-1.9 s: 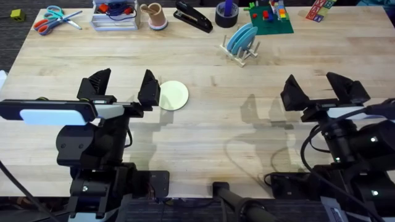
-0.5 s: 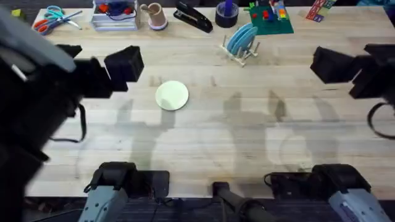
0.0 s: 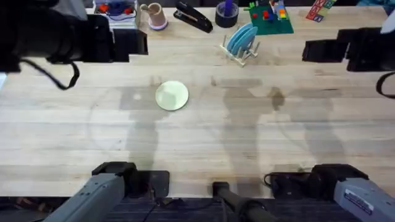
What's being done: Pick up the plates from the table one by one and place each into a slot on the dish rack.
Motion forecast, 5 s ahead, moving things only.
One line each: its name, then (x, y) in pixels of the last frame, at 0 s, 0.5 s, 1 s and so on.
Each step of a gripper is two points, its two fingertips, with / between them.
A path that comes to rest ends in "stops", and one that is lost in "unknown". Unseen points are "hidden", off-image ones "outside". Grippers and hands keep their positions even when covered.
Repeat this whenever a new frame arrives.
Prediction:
robot's left gripper: (94, 46)/(135, 46) (106, 50)/(140, 50) (131, 56)/(132, 56) (141, 67)/(141, 67) (157, 86)/(157, 86) (163, 95)/(163, 95) stops
robot's right gripper: (309, 53)/(349, 52) (308, 53)/(347, 53) (308, 53)/(347, 53) (308, 53)/(347, 53) (308, 53)/(347, 53) (308, 53)/(347, 53) (308, 53)/(347, 53) (308, 53)/(347, 53) (308, 53)/(347, 53) (290, 54)/(326, 55) (237, 54)/(267, 62)

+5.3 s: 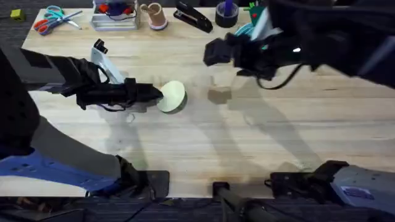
pale green plate: (171, 97) (171, 97) (171, 97) (171, 96) (170, 96) (178, 91) (199, 79) (220, 68) (249, 44) (270, 33) (281, 32)
robot's left gripper: (160, 93)/(160, 93) (160, 94)/(160, 94) (160, 94)/(160, 94) (160, 94)/(160, 94) (160, 94)/(160, 94) (160, 93)/(160, 93) (149, 75)/(149, 75) (140, 63)/(140, 63) (150, 57)/(150, 57) (138, 49)/(167, 55) (135, 48)/(168, 56)
robot's right gripper: (211, 63)/(239, 72) (182, 75)/(207, 85) (166, 90)/(190, 98) (165, 91)/(185, 98) (173, 97)/(178, 98) (174, 96)/(174, 96) (191, 84)/(191, 84) (225, 71)/(226, 71) (256, 42)/(256, 42) (278, 24)/(278, 24) (294, 28)/(294, 28)

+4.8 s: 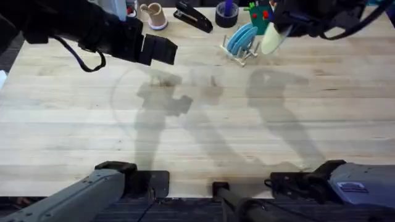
pale green plate: (276, 34) (288, 30) (284, 22) (271, 5) (272, 19) (266, 29) (262, 34) (257, 36) (253, 37) (249, 40) (247, 44)
robot's right gripper: (287, 29)/(287, 29) (302, 23)/(302, 23) (300, 21)/(300, 21) outside (284, 15)/(284, 15) (279, 24)/(279, 24) (275, 27)/(275, 28) (267, 33)/(267, 33) (262, 35)/(262, 35) (261, 33)/(261, 33) (256, 41)/(256, 41)

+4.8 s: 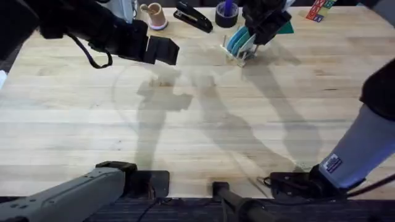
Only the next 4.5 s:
robot's right gripper: (257, 39)/(258, 39) (256, 41)/(256, 41) (256, 41)/(256, 41) (256, 41)/(256, 41) (255, 39)/(257, 42) (255, 36)/(258, 39) (258, 30)/(261, 33) (251, 25)/(274, 44) (249, 15)/(283, 26) (262, 17)/(303, 14)

